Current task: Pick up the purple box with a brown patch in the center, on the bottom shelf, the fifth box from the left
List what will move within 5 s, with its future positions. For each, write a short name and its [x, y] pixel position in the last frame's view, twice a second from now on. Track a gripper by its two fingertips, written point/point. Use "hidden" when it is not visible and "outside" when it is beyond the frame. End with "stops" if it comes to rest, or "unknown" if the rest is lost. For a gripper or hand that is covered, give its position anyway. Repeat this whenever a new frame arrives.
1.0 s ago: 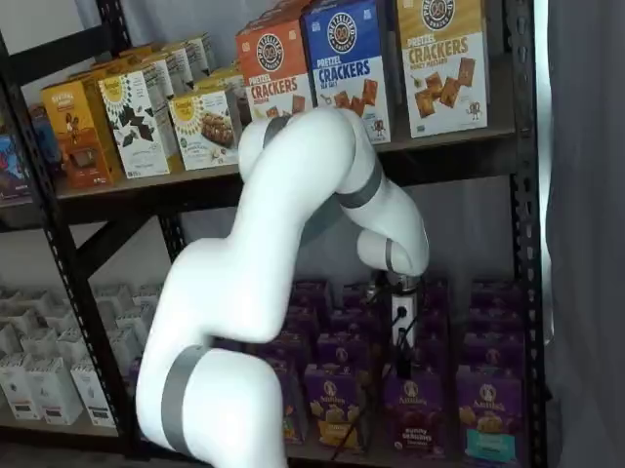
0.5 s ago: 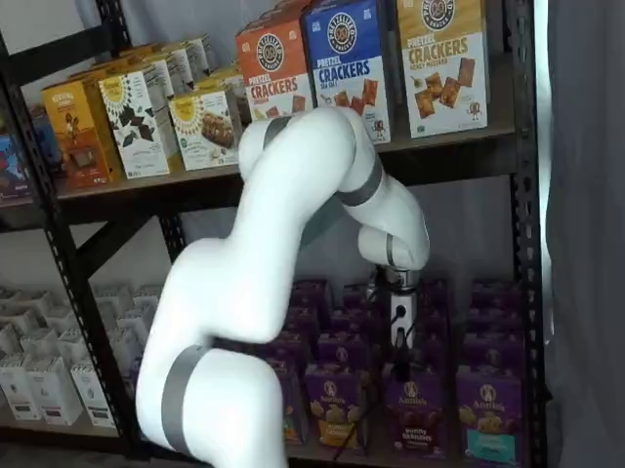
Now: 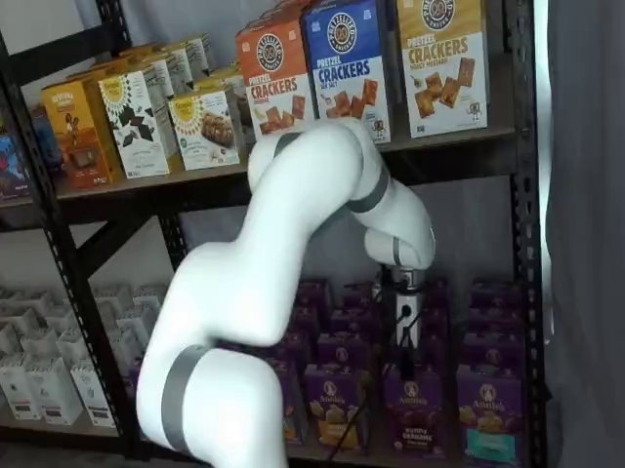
purple Annie's box with brown patch: [414, 410] [414, 410] [414, 410] [414, 410] [414, 410] [414, 410] [415, 410] [414, 412] [411, 418] [400, 425] [376, 433]
gripper: [407, 375]/[411, 351] [415, 380]/[418, 357] [413, 388]/[416, 366] [407, 394]/[410, 372] [411, 399]/[414, 373] [412, 398]/[415, 377] [413, 392]/[415, 378] [412, 392]/[413, 381] [412, 394]/[413, 385] [401, 400]/[403, 392] [379, 416]/[381, 406]

